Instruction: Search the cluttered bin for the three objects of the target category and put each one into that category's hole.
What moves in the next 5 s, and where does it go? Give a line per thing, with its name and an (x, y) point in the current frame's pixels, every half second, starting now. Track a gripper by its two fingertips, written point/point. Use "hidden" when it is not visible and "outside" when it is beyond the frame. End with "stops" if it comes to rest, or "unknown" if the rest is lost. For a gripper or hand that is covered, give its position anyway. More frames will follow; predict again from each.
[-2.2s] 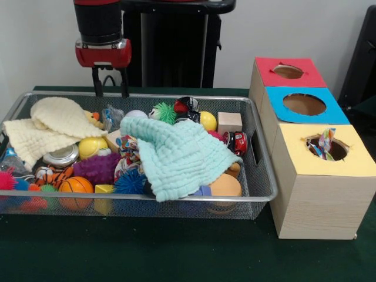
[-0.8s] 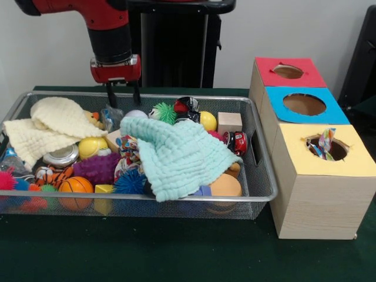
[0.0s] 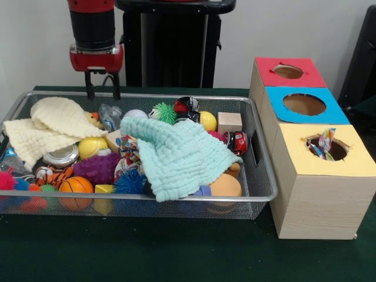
crushed clear plastic bottle: (110, 118) (117, 123) (114, 125) (113, 125) (111, 125) (108, 124) (104, 123) (107, 123) (112, 124) stops
yellow plush duck: (89, 121) (89, 121) (89, 121) (88, 121) (87, 121) (85, 121) (82, 121) (84, 120) (86, 120) stops
gripper: (111, 101)/(92, 101) (130, 110)/(112, 111) (127, 114)/(117, 115) (121, 116)/(121, 116) (128, 115)/(110, 116) (119, 114)/(100, 114) (104, 110)/(86, 110) (115, 115)/(97, 116) (127, 119)/(109, 120) (126, 120)/(108, 121) (124, 117)/(105, 117)

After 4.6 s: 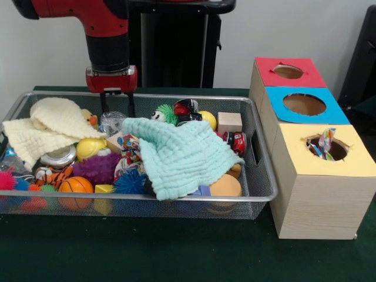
gripper: (126, 120)/(108, 121) (124, 116)/(105, 117) (129, 116)/(110, 117) (121, 122)/(118, 123) (117, 125)/(116, 125) (133, 126)/(113, 126) (164, 131)/(145, 133) (171, 111)/(153, 114) (168, 89)/(150, 90) (166, 77)/(147, 77) (211, 80)/(194, 80)

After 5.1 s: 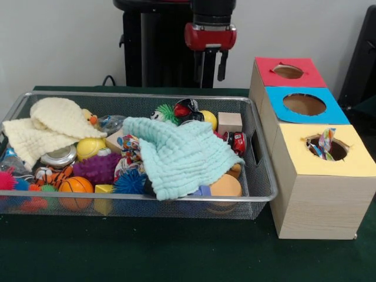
gripper: (215, 81)/(199, 82) (193, 87)/(176, 88) (151, 85)/(133, 84) (148, 87)/(130, 86) (148, 95)/(131, 96) (146, 103)/(129, 104) (141, 98)/(123, 99) (141, 77)/(122, 77) (146, 77)/(127, 78) (149, 88)/(131, 90) (151, 94)/(133, 96)

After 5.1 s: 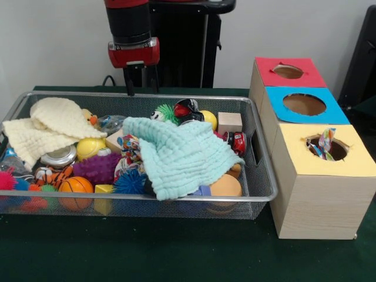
yellow plush duck: (88, 120) (88, 120) (88, 120) (88, 120) (87, 120) (87, 120) (86, 121) (84, 122) (86, 121) (91, 121) (96, 122)
gripper: (149, 94)/(131, 96) (139, 93)/(121, 95) (130, 98)/(112, 100) (119, 109)/(101, 111) (113, 113)/(95, 114) (112, 123)/(95, 125) (112, 130)/(95, 132) (111, 128)/(93, 129) (116, 119)/(98, 121) (118, 117)/(99, 119) (118, 116)/(99, 118)

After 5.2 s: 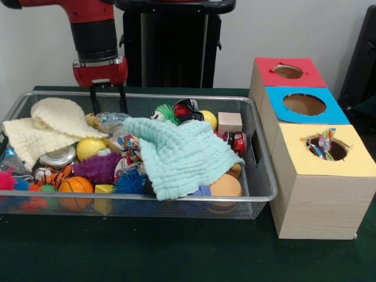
crushed clear plastic bottle: (113, 125) (113, 128) (113, 129) (92, 168) (86, 180) stops
gripper: (118, 115)/(99, 117) (124, 112)/(103, 114) (136, 114)/(116, 117) (151, 125)/(131, 129) (154, 131)/(135, 136) (137, 121)/(117, 123) (119, 108)/(98, 109) (125, 105)/(103, 107) (155, 120)/(133, 123) (135, 138)/(112, 139) (117, 157)/(94, 158)

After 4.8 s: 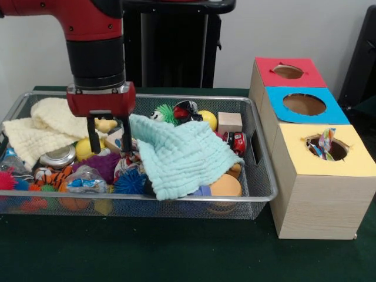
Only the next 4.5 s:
crumpled colorful paper: (129, 159) (130, 159) (134, 156) (135, 156) (136, 154) (142, 139) (153, 118) (165, 87) (165, 43) (188, 31)
mint green cloth: (182, 154) (183, 155) (186, 154) (187, 155) (188, 154) (193, 152) (196, 146) (195, 144) (192, 145) (191, 146)
gripper: (119, 154)/(96, 155) (125, 158)/(102, 159) (145, 158)/(123, 159) (133, 162)/(132, 162) (134, 162)/(134, 162) (140, 139)/(140, 139) (151, 117)/(151, 117) (162, 85)/(162, 85) (155, 35)/(155, 35) (171, 23)/(171, 23)

